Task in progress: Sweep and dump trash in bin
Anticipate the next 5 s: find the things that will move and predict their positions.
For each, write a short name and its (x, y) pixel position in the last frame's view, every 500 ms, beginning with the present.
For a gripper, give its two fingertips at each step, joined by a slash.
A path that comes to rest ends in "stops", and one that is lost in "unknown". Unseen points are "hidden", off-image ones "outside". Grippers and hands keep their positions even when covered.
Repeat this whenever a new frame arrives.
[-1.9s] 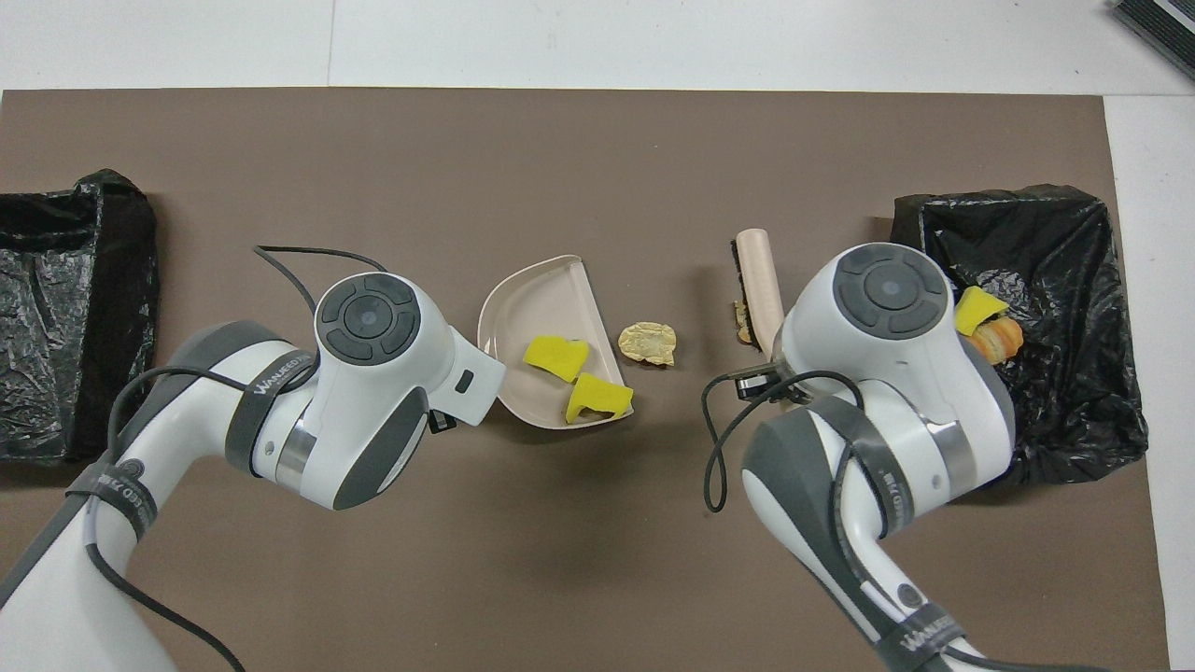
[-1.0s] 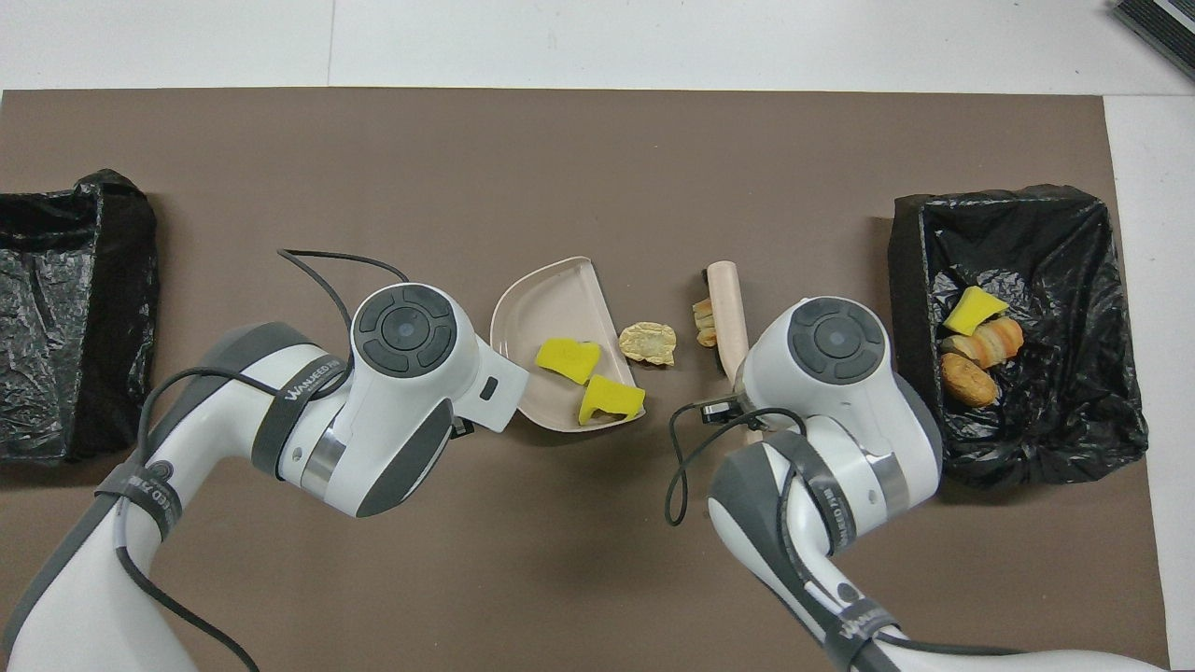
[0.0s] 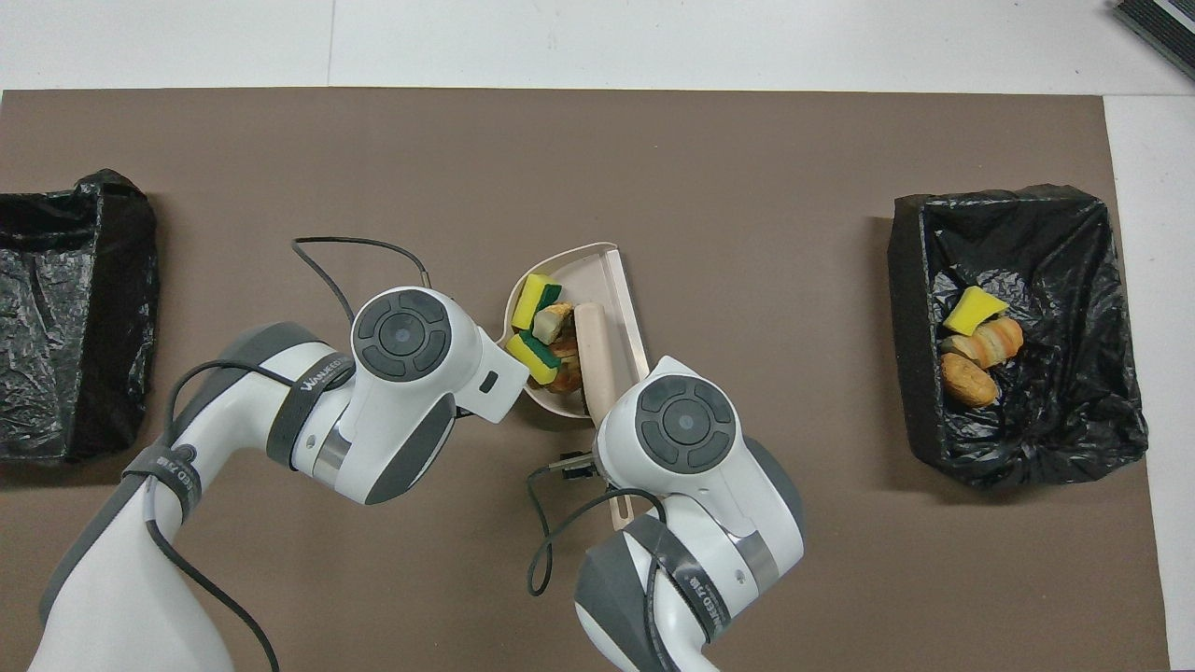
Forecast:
beige dustpan: (556, 338) (548, 334) (512, 321) (444, 294) (295, 264) (87, 301) (5, 317) hidden hidden (9, 269) (59, 252)
beige hand brush: (605, 413) (603, 408) (599, 393) (600, 382) (605, 375) (549, 421) (527, 456) (524, 480) (523, 492) stops
yellow-green sponge: (536, 301) (529, 297) (492, 284) (420, 255) (272, 217) (75, 244) hidden hidden (4, 228) hidden hidden
yellow-green sponge: (534, 357) (525, 353) (486, 340) (411, 313) (251, 282) hidden hidden (17, 289) (9, 289) hidden hidden
pale pastry piece: (551, 323) (544, 317) (507, 304) (435, 278) (283, 243) (77, 271) hidden (45, 263) (45, 263) hidden hidden
orange striped croissant: (566, 362) (557, 357) (521, 344) (449, 320) (299, 291) (82, 317) hidden (19, 334) (19, 332) hidden hidden
robot's left gripper: (465, 371)/(460, 347) (451, 364)/(446, 341) (403, 347)/(399, 323) (277, 304)/(274, 279) (92, 293)/(92, 265) outside outside outside outside outside outside
robot's right gripper: (620, 461)/(601, 464) (617, 453)/(597, 456) (613, 438)/(593, 441) (616, 429)/(596, 433) (619, 428)/(599, 431) (556, 474)/(535, 476) (538, 525)/(518, 526) (532, 545)/(512, 547) stops

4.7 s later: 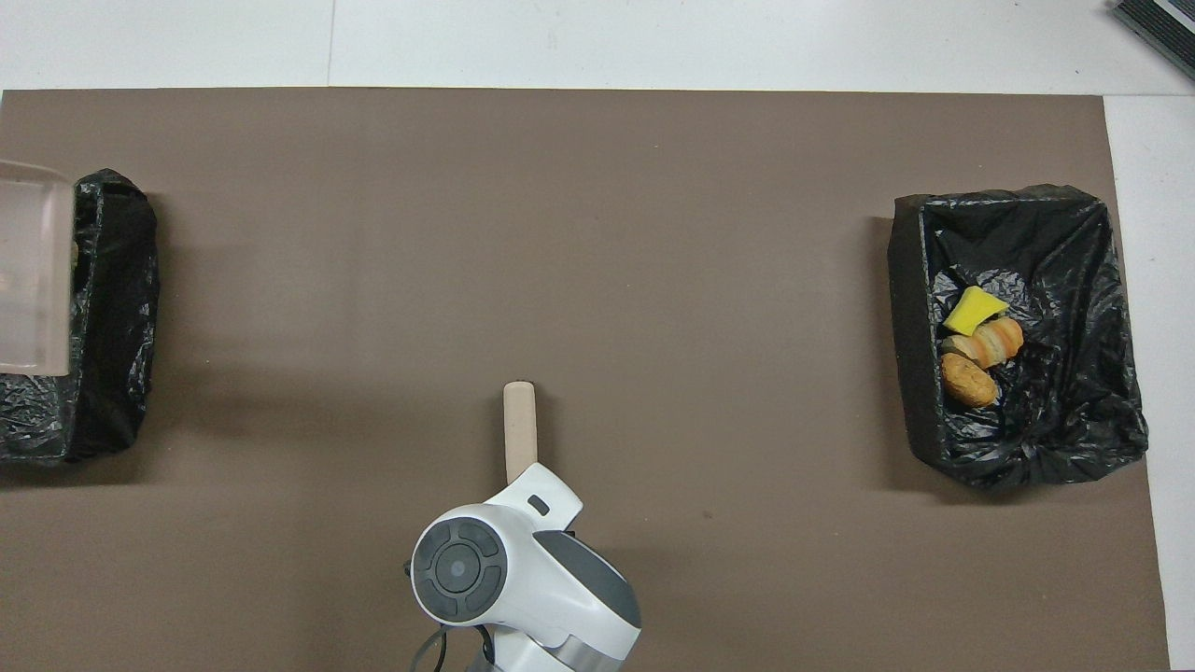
beige dustpan: (9, 269) (101, 238) (178, 212) (280, 189) (422, 183) (527, 192) (528, 189) (545, 245) stops
robot's left gripper: outside outside (118, 283)/(96, 263) (291, 263)/(267, 251) (408, 272)/(384, 264) (514, 275)/(491, 271) (515, 290)/(491, 287) (544, 322)/(515, 319) (472, 265)/(393, 269) (275, 234)/(187, 231) (189, 278)/(96, 272)
robot's right gripper: (535, 541)/(516, 543) (536, 541)/(517, 542) (540, 533)/(520, 534) (549, 519)/(515, 520) (624, 461)/(548, 461) (812, 397)/(718, 395) (960, 336)/(856, 332) (1013, 296)/(905, 291) (1036, 288)/(929, 279) (1059, 299)/(954, 290) (1055, 316)/(949, 308)

